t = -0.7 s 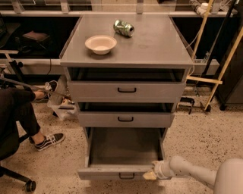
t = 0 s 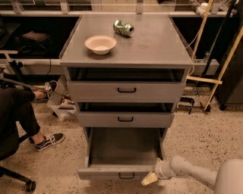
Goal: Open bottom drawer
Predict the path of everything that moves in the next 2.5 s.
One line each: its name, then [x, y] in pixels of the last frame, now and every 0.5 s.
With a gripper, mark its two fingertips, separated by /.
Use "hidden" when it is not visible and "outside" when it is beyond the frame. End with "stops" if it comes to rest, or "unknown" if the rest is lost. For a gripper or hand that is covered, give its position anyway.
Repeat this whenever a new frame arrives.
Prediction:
robot gripper with yellow fingers: [143, 183]/[158, 159] [148, 182]/[168, 158] [164, 175]/[193, 159] [177, 172]/[218, 164] [186, 180]/[230, 180] [190, 190]/[235, 192]

